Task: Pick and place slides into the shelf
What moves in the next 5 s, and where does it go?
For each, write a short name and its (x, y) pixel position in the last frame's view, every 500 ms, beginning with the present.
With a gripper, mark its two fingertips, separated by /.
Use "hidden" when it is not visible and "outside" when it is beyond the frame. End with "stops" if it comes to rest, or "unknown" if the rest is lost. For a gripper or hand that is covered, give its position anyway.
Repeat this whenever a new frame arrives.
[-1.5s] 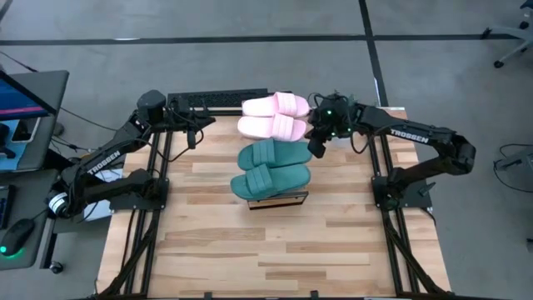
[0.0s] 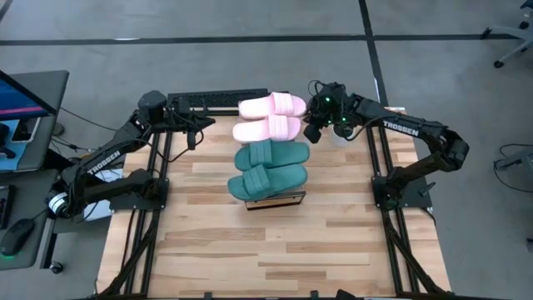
robot's left gripper: (215, 120)/(215, 120) (214, 138)/(214, 138) (222, 153)/(222, 153) (232, 164)/(232, 164) (238, 169)/(238, 169) (237, 170)/(237, 170) (240, 164)/(240, 164) (239, 160)/(239, 160) (230, 147)/(230, 147) (236, 175)/(236, 175) (233, 189)/(233, 189)
robot's right gripper: (303, 120)/(303, 120) (319, 109)/(319, 109) (339, 115)/(339, 115) (350, 127)/(350, 127) (360, 126)/(360, 126) (359, 126)/(359, 126) (359, 126)/(359, 126) (359, 126)/(359, 126) (359, 127)/(359, 127) (359, 128)/(359, 128) (361, 136)/(361, 136)

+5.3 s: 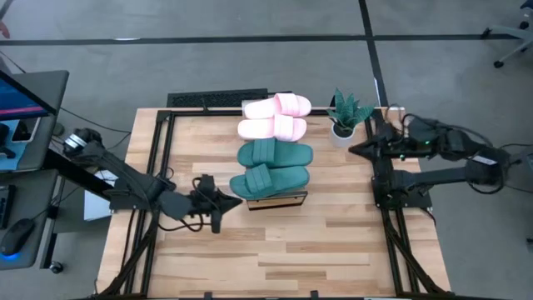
robot's left gripper: (243, 200)/(243, 200) (250, 213)/(250, 213) (252, 202)/(252, 202) (254, 196)/(254, 196) (256, 192)/(256, 192) (255, 191)/(255, 191) (253, 186)/(253, 186) (254, 185)/(254, 185) (243, 172)/(243, 172) (226, 155)/(226, 155) (212, 169)/(212, 169)
robot's right gripper: (350, 149)/(350, 149) (345, 165)/(345, 165) (345, 170)/(345, 170) (345, 171)/(345, 171) (345, 171)/(345, 171) (345, 171)/(345, 171) (345, 171)/(345, 171) (345, 171)/(345, 171) (345, 171)/(345, 171) (345, 171)/(345, 171) (358, 179)/(358, 179)

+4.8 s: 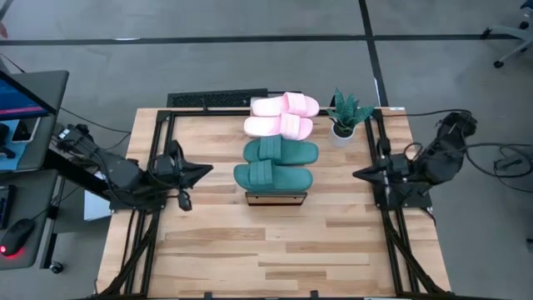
robot's left gripper: (215, 165)/(215, 165) (210, 179)/(210, 179) (210, 186)/(210, 186) (212, 174)/(212, 174) (233, 165)/(233, 165) (263, 178)/(263, 178) (262, 174)/(262, 174) (260, 174)/(260, 174) (266, 180)/(266, 180) (269, 175)/(269, 175) (227, 143)/(227, 143)
robot's right gripper: (352, 174)/(352, 174) (358, 188)/(358, 188) (347, 190)/(347, 190) (320, 185)/(320, 185) (314, 185)/(314, 185) (316, 192)/(316, 192) stops

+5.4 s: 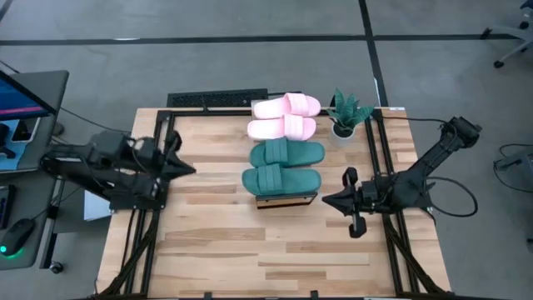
robot's left gripper: (197, 169)/(197, 169) (205, 196)/(205, 196) (206, 204)/(206, 204) (208, 199)/(208, 199) (212, 186)/(212, 186) (213, 192)/(213, 192) stops
robot's right gripper: (323, 199)/(323, 199) (321, 206)/(321, 206) (311, 225)/(311, 225) (323, 231)/(323, 231) (330, 225)/(330, 225) stops

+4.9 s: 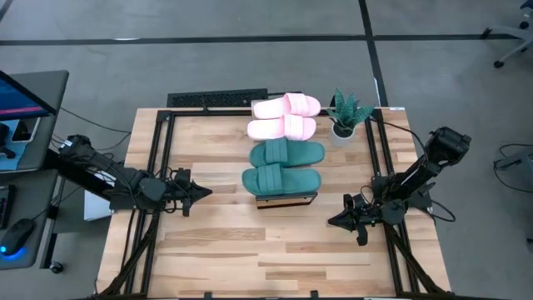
robot's left gripper: (213, 192)/(213, 192) (213, 191)/(213, 191) (205, 198)/(205, 198) (190, 208)/(190, 208) (189, 204)/(189, 204) (190, 205)/(190, 205) (191, 207)/(191, 207) (184, 214)/(184, 214) (180, 207)/(180, 207) (187, 221)/(187, 221) (194, 219)/(194, 219)
robot's right gripper: (328, 222)/(328, 222) (328, 221)/(328, 221) (325, 214)/(325, 214) (330, 211)/(330, 211) (363, 184)/(363, 184) (364, 186)/(364, 186) (347, 202)/(347, 202) (343, 203)/(343, 203) stops

